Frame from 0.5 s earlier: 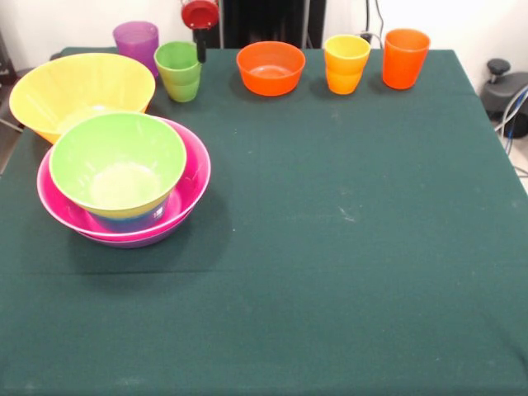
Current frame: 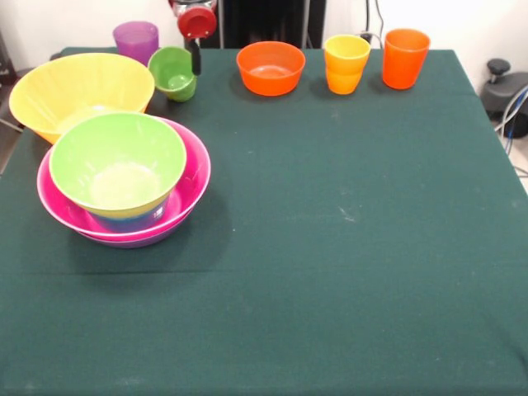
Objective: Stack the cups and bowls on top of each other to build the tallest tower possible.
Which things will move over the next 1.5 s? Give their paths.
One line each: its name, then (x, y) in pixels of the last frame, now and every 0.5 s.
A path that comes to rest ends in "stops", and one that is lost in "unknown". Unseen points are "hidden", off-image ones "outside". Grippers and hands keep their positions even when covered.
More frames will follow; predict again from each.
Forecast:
green cup: (172, 73) (171, 82) (184, 90) (191, 92)

